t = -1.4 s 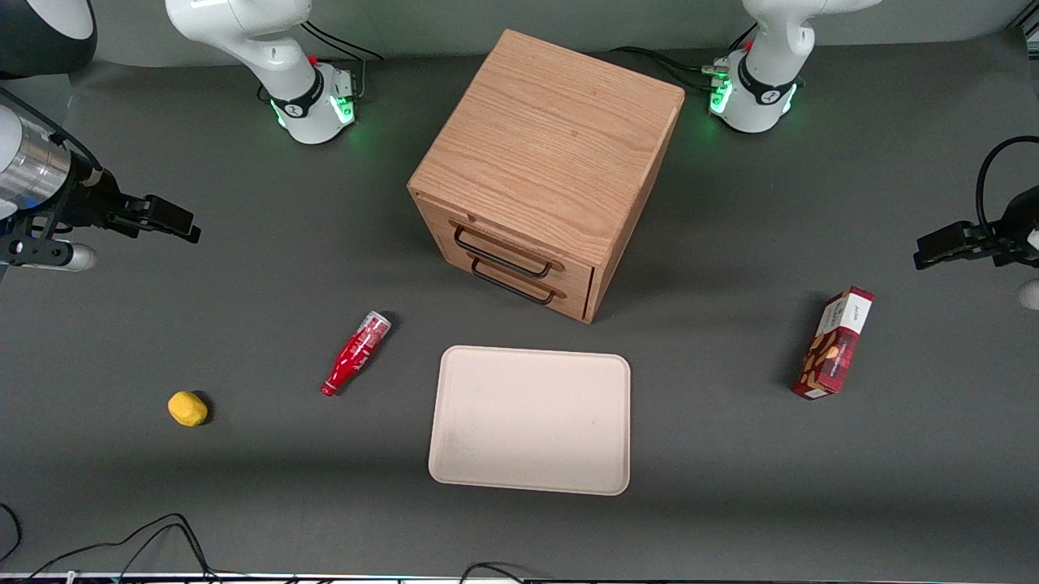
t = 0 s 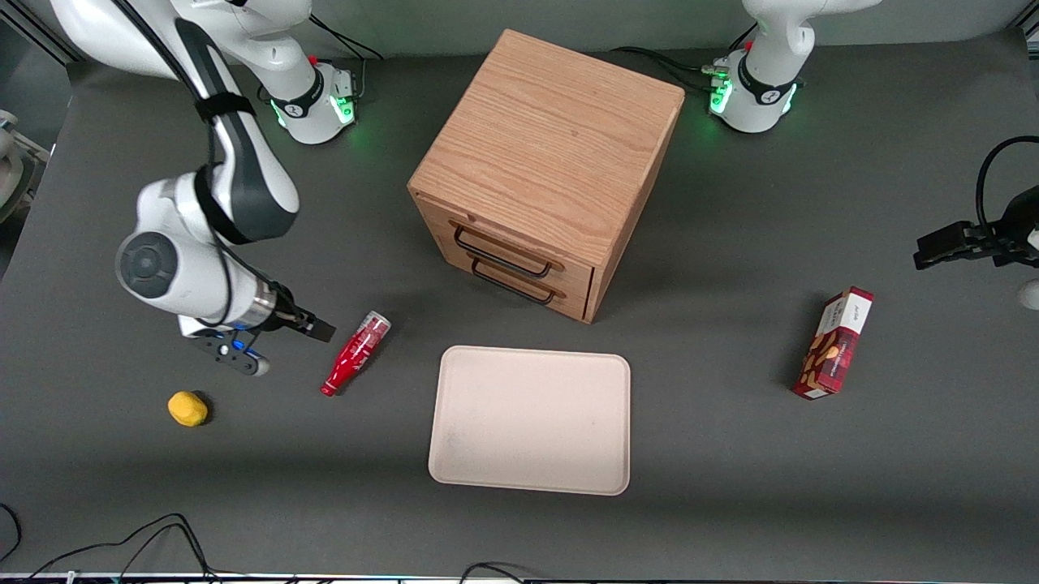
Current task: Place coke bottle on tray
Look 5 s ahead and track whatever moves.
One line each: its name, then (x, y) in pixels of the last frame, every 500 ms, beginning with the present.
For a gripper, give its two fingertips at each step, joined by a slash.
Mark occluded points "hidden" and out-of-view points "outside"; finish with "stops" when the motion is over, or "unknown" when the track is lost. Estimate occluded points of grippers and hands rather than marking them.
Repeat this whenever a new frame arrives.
red coke bottle: (357, 352) (357, 352) (357, 352) (357, 352) (351, 350) (331, 342) (282, 311) (232, 282) (333, 356) (420, 407) (458, 417)
gripper: (291, 311)/(331, 332) (326, 327)/(361, 348) (335, 338)/(367, 360) (343, 339)/(374, 362) (351, 345)/(369, 359) (346, 345)/(365, 358) (269, 298)/(295, 311) (220, 269)/(251, 282) (315, 344)/(346, 354) (411, 402)/(438, 408) (445, 413)/(471, 417)

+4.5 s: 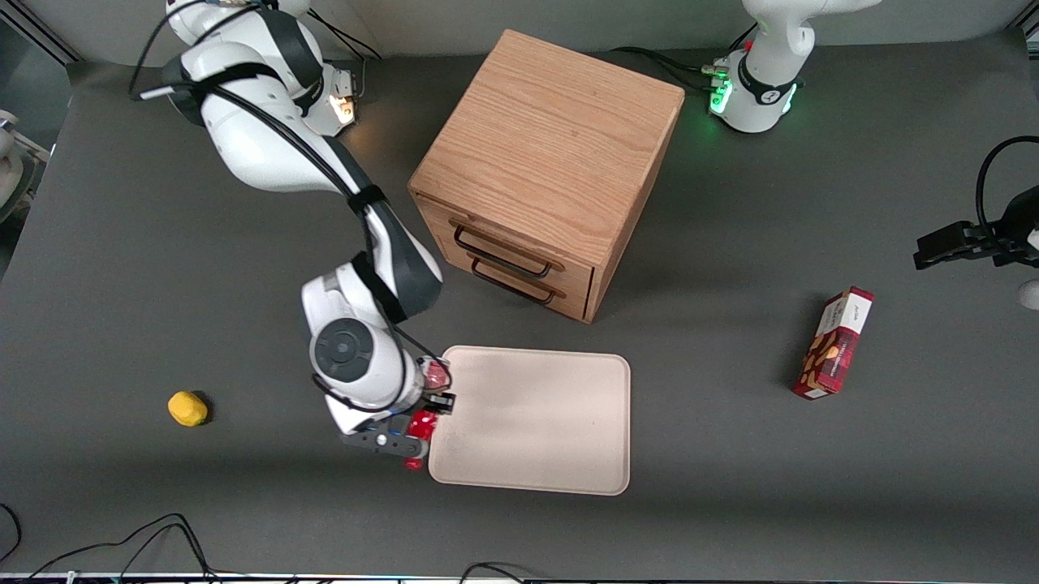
red coke bottle: (427, 410) (458, 417) stops
gripper: (416, 404)/(444, 409) (445, 414)/(471, 417) (444, 415)/(469, 417) (438, 415)/(473, 416) (431, 415)/(474, 417) (414, 410)/(459, 413) (332, 356)/(384, 361) (198, 261)/(255, 260) (140, 235)/(195, 236) (119, 231)/(174, 232) unknown

